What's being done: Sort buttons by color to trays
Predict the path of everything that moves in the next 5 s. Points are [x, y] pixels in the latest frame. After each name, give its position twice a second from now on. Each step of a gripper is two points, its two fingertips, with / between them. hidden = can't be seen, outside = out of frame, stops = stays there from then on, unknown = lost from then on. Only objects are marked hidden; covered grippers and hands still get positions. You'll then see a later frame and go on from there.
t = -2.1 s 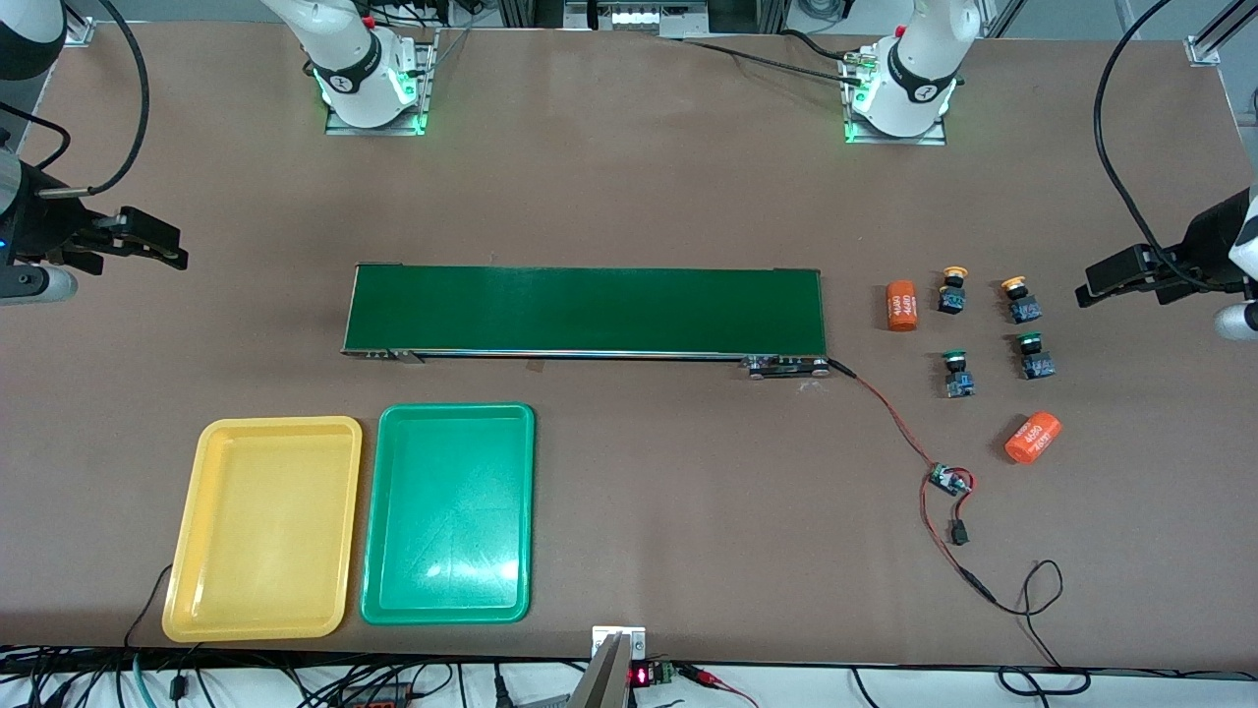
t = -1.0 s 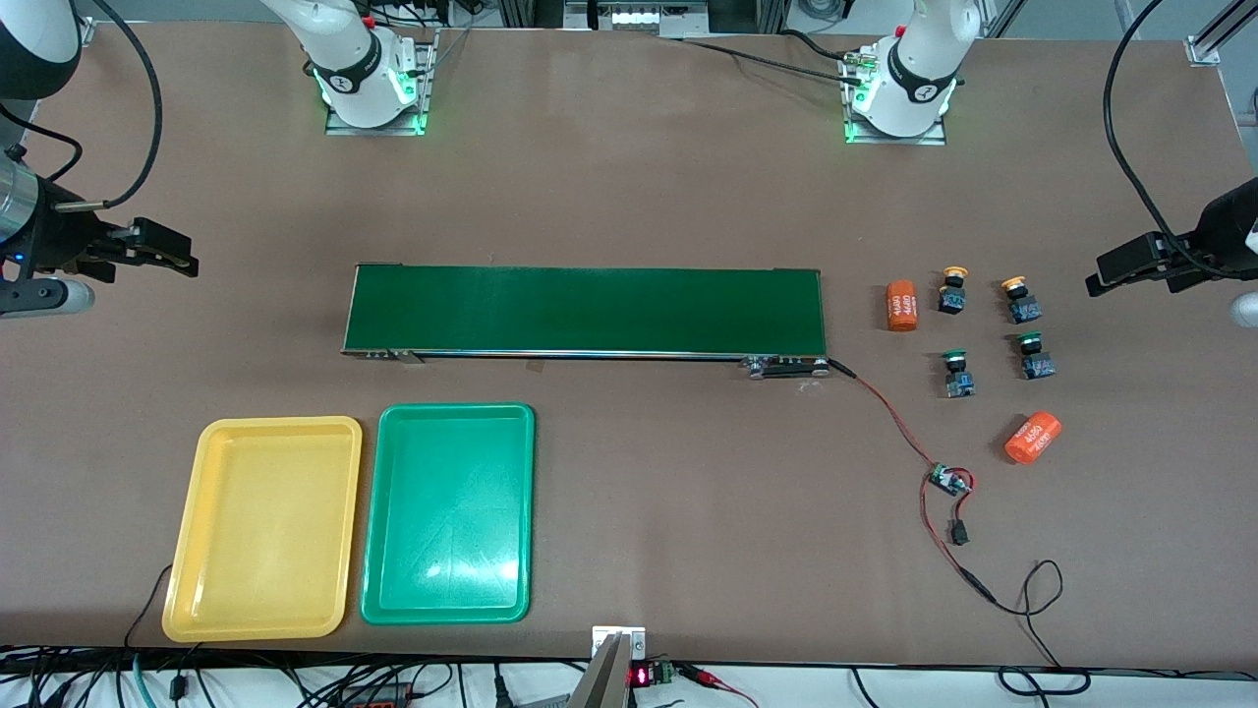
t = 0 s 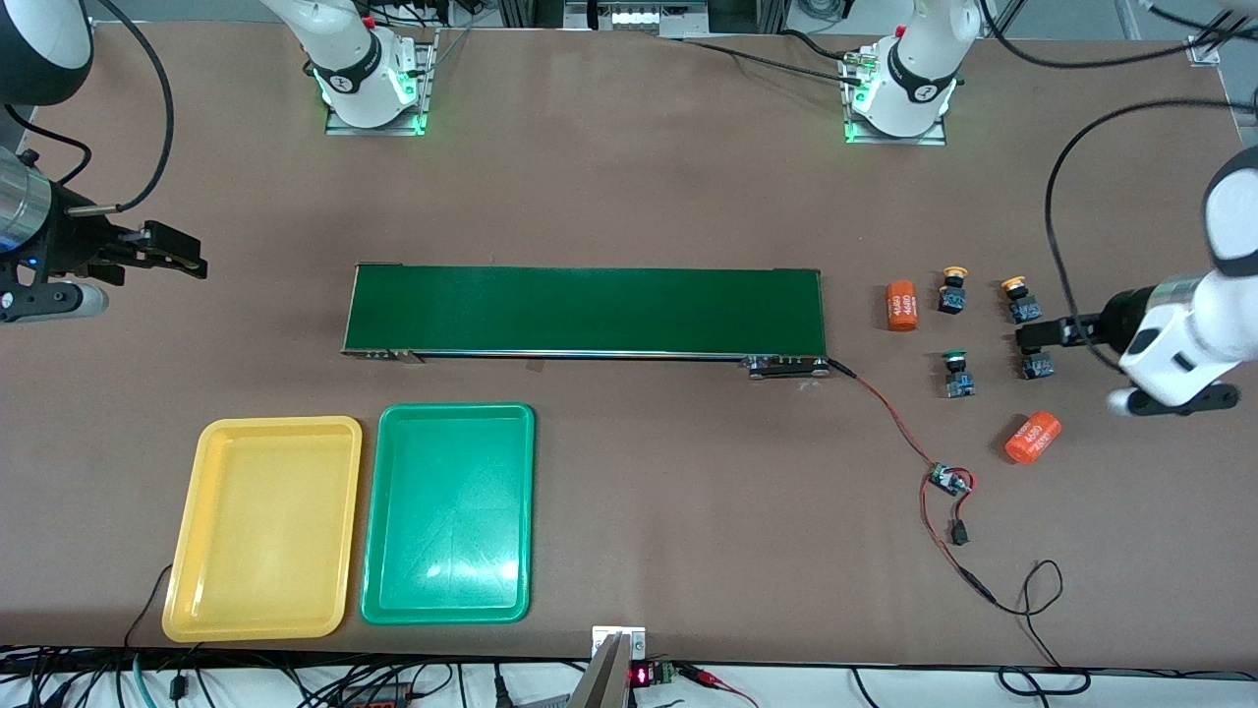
green push button: [957, 374] [957, 374] [957, 374] [957, 374] [941, 370] [917, 365] [884, 355] [845, 340] [820, 328] [798, 311] [781, 295]
robot's left gripper: [1020, 337]/[1082, 332] [965, 380]/[1018, 374] [943, 383]/[991, 375] [934, 382]/[978, 374] [948, 379]/[964, 376] [932, 369]/[949, 368] [861, 353]/[879, 357] [827, 341]/[845, 345] [803, 333]/[821, 337] [792, 306]/[810, 309] [774, 297]/[792, 300]

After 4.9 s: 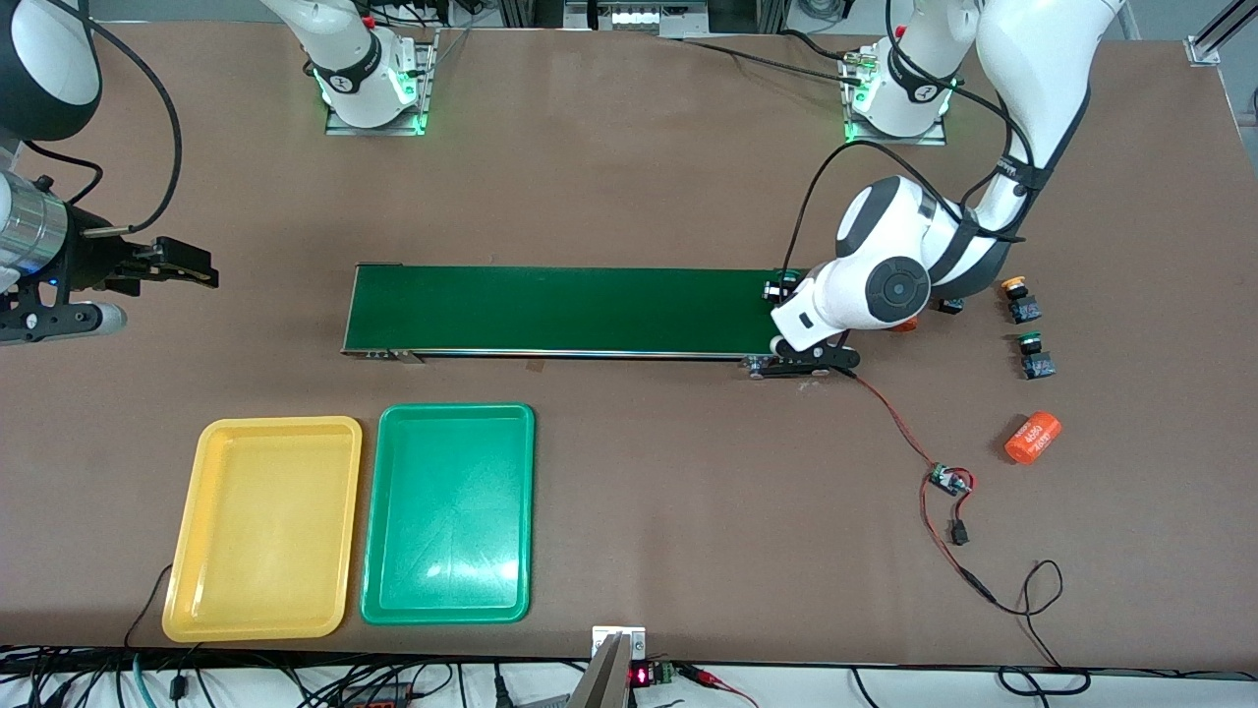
green push button: [780, 293] [781, 307] [766, 307] [753, 307] [742, 307] [729, 307] [718, 305] [705, 305] [693, 305] [681, 305] [668, 305]
green push button: [1034, 356] [1034, 356] [1034, 356] [1034, 356] [1034, 356] [1034, 356] [1034, 356] [1034, 365] [959, 366] hidden hidden
robot's left gripper: [776, 298]/[793, 301] [781, 307]/[817, 311] [878, 344]/[933, 340] [976, 371]/[1027, 357] [1053, 381]/[1104, 372] [1022, 366]/[1070, 359] [1010, 357]/[1055, 354] [1026, 359]/[1047, 358] [971, 379]/[995, 384] [826, 351]/[849, 360] [776, 323]/[799, 329]
robot's right gripper: [140, 288]/[212, 281] [139, 288]/[211, 281] [139, 288]/[211, 281] [140, 288]/[212, 281] [140, 288]/[212, 281] [131, 278]/[202, 273] [138, 263]/[207, 259] [169, 233]/[233, 231] [225, 214]/[286, 214] [365, 240]/[424, 236] [450, 279]/[509, 278]

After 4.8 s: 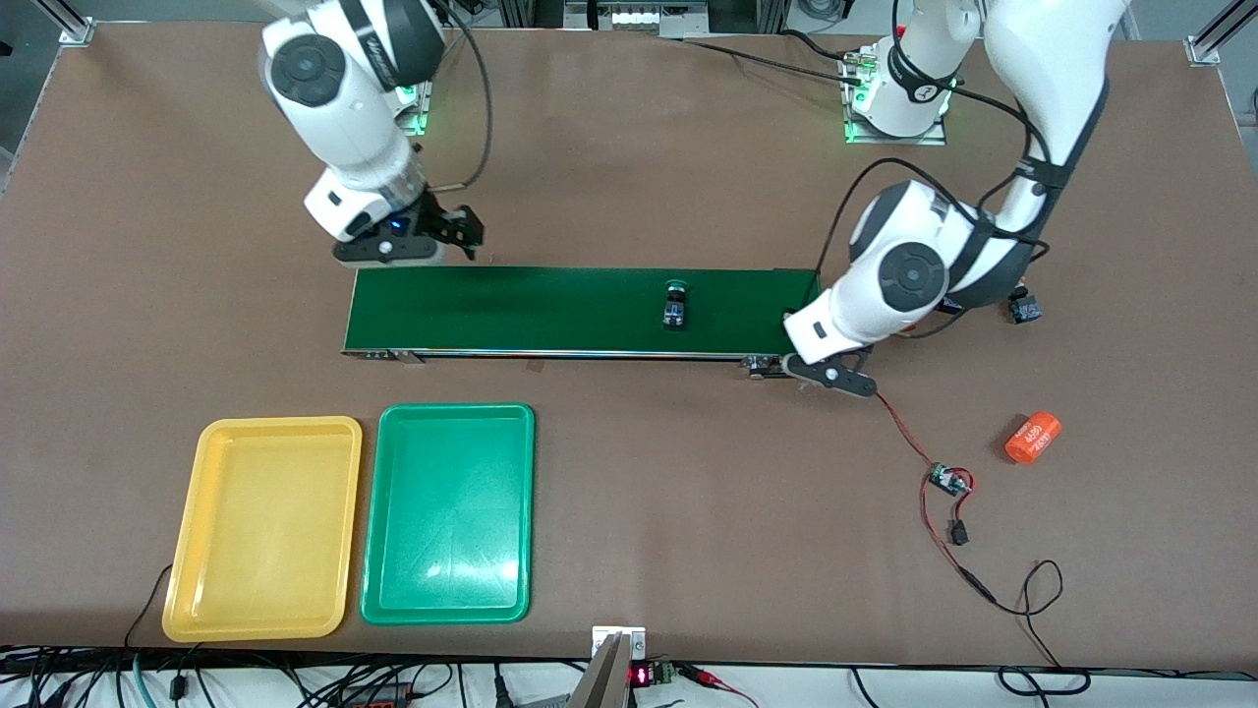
green push button: [674, 305] [661, 305] [648, 305] [635, 305] [623, 305] [611, 305] [598, 305] [587, 305] [574, 305] [562, 305] [551, 305]
green push button: hidden hidden [765, 311] [757, 311] [744, 311] [731, 311] [719, 311] [707, 311] [696, 311] [684, 310] [673, 309]
yellow push button: [951, 289] [951, 289] hidden [951, 289] [951, 289] [951, 289] [951, 289] [951, 289] [951, 289] [965, 301] [986, 318]
robot's left gripper: [795, 338]/[817, 346] [770, 311]/[792, 317] [776, 316]/[825, 327] [906, 349]/[963, 345] [955, 341]/[1006, 337] [948, 304]/[996, 306] [937, 292]/[983, 299] [929, 286]/[975, 293] [928, 286]/[974, 293] [927, 287]/[969, 293] [945, 298]/[965, 301]
robot's right gripper: [411, 259]/[471, 258] [464, 289]/[521, 289] [459, 285]/[515, 286] [463, 289]/[517, 290] [462, 287]/[516, 287] [463, 287]/[516, 289] [464, 290]/[517, 294] [465, 293]/[519, 297] [472, 297]/[526, 301] [476, 295]/[529, 302] [491, 301]/[544, 307]

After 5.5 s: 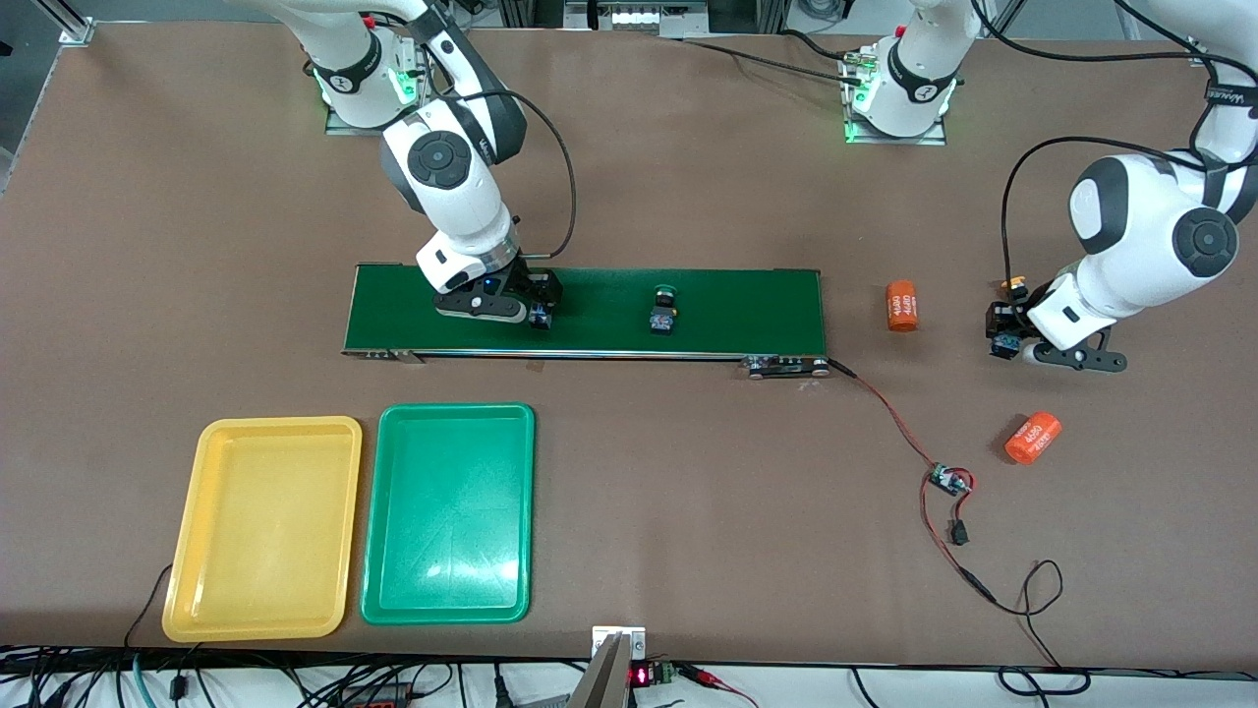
green push button: [541, 305] [550, 298] [517, 305] [473, 314] [384, 396] [416, 455] [440, 501] [440, 507] stops
green push button: [662, 309] [649, 309] [638, 309] [627, 309] [615, 309] [604, 309] [592, 309] [579, 309] [567, 309] [556, 309] [548, 306]
yellow push button: [1004, 334] [899, 323] [834, 316] [780, 311] [777, 313] [768, 314] [758, 315] [746, 315] [733, 315] [721, 315] [710, 315]
robot's left gripper: [988, 333]/[1011, 336] [894, 326]/[918, 328] [805, 310]/[828, 310] [769, 312]/[791, 312] [760, 320]/[795, 319] [853, 343]/[905, 337] [992, 335]/[1046, 326] [1017, 312]/[1069, 300] [1018, 308]/[1065, 296] [1013, 307]/[1059, 294] [1005, 304]/[1050, 292]
robot's right gripper: [494, 305]/[546, 311] [506, 311]/[556, 315] [524, 320]/[543, 321] [448, 337]/[469, 339] [363, 422]/[385, 422] [410, 490]/[430, 487] [394, 493]/[444, 485] [397, 435]/[453, 435] [461, 334]/[515, 339] [492, 303]/[545, 311] [504, 299]/[555, 306]

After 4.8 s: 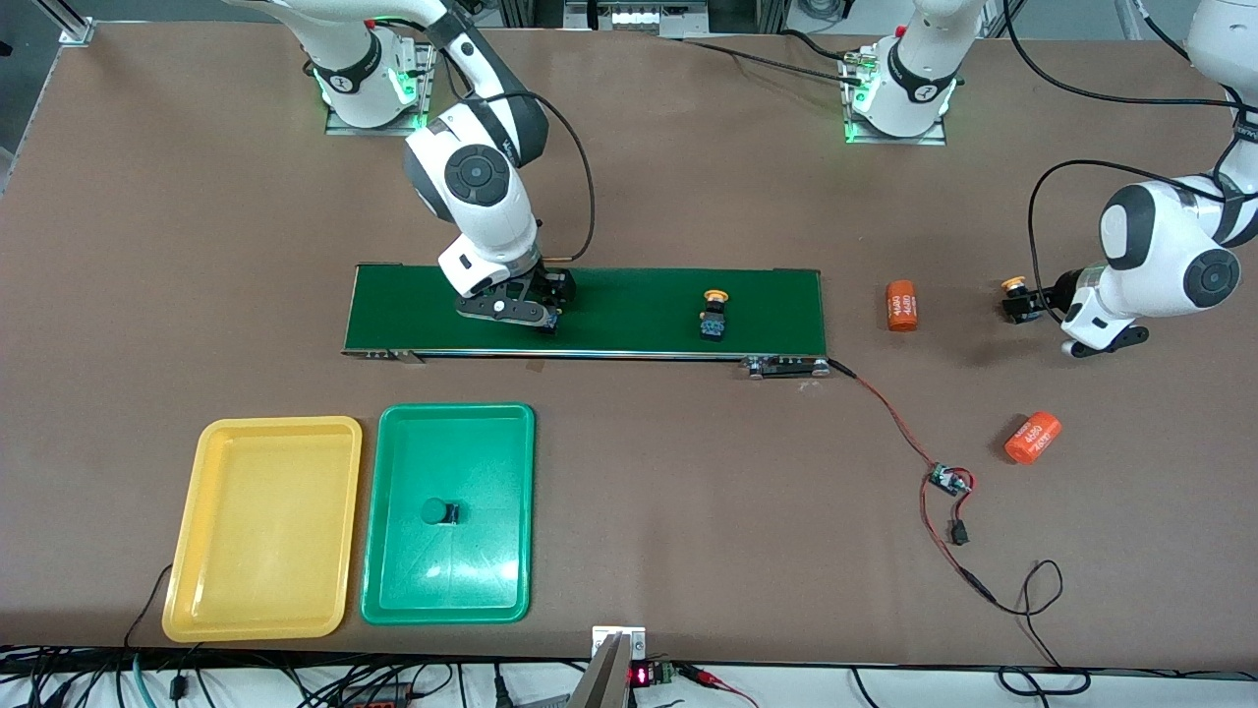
green push button: [548, 309] [547, 301] [423, 345] [291, 392] [239, 428] [247, 452] [298, 454] [383, 445] [408, 444] stops
yellow push button: [714, 315] [701, 315] [689, 315] [677, 315] [664, 315] [652, 315] [640, 314] [627, 313] [615, 313] [603, 313] [591, 313]
yellow push button: [1020, 299] [1020, 299] [982, 321] [941, 345] [827, 314] [782, 299] [771, 301] [769, 308] [759, 309] [747, 308] [735, 307]
robot's left gripper: [1007, 305]/[1053, 293] [1008, 302]/[1034, 295] [1022, 325]/[1044, 321] [938, 355]/[964, 359] [809, 319]/[832, 325] [769, 300]/[792, 305] [763, 300]/[785, 304] [757, 308]/[797, 315] [864, 344]/[916, 341] [881, 318]/[929, 319] [890, 315]/[938, 317]
robot's right gripper: [503, 297]/[556, 305] [519, 308]/[549, 312] [490, 330]/[513, 333] [284, 391]/[310, 391] [222, 428]/[246, 427] [238, 453]/[261, 452] [310, 452]/[334, 453] [384, 439]/[407, 442] [369, 437]/[410, 443] [379, 413]/[433, 423] [451, 321]/[500, 335]

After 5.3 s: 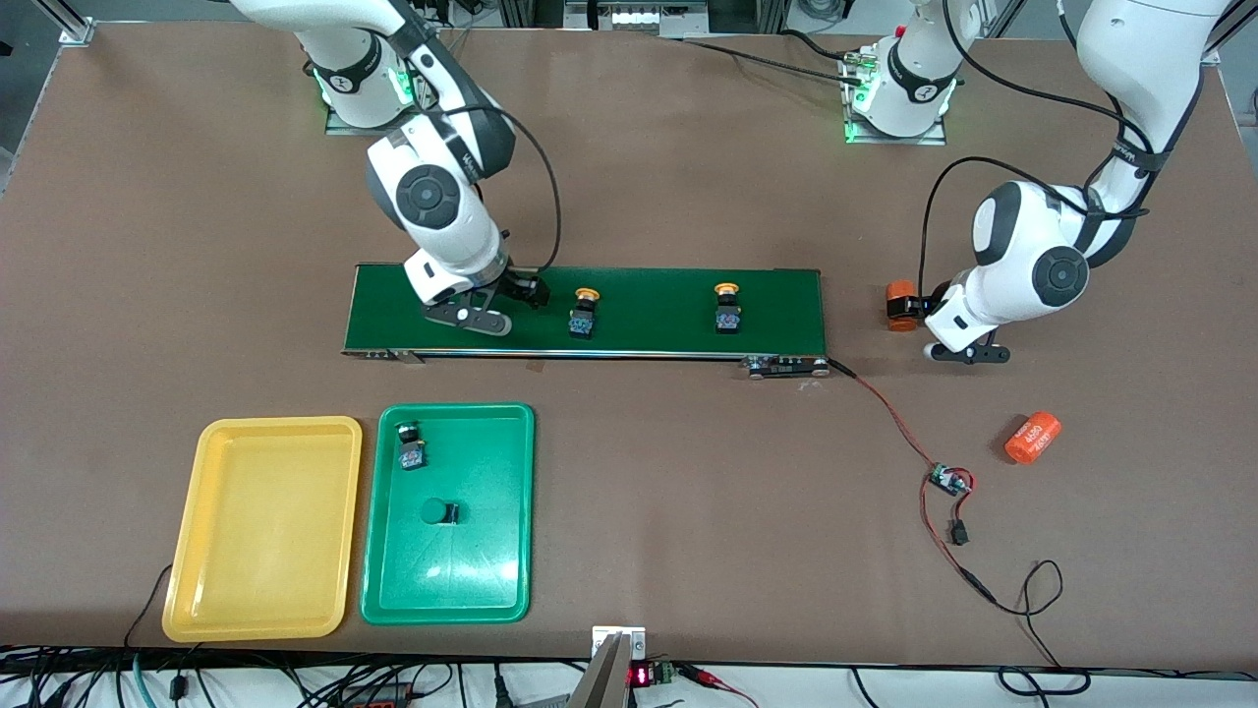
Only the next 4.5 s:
yellow push button: [584, 313] [571, 313] [558, 312] [553, 304] [549, 309] [485, 338] [335, 389] [258, 425] [250, 448] [261, 458]
yellow push button: [727, 307] [714, 307] [701, 307] [689, 307] [677, 307] [664, 307] [651, 307] [638, 306] [625, 305] [613, 305]
orange cylinder: [902, 305] [913, 317] [901, 328] [833, 323] [790, 306] [773, 301] [761, 309] [748, 320] [735, 317] [723, 311]
robot's left gripper: [892, 314]/[939, 315] [894, 306]/[922, 307] [903, 335]/[929, 340] [829, 314]/[851, 332] [782, 294]/[789, 319] [777, 291]/[779, 317] [808, 300]/[820, 348] [944, 348]/[984, 392] [1009, 383]/[1060, 417] [1024, 415]/[1075, 448]
robot's right gripper: [482, 293]/[533, 304] [491, 290]/[544, 291] [496, 293]/[550, 292] [505, 306]/[557, 306] [520, 324]/[556, 325] [492, 348]/[515, 349] [304, 410]/[329, 408] [249, 439]/[272, 438] [240, 456]/[264, 455] [235, 459]/[271, 457]

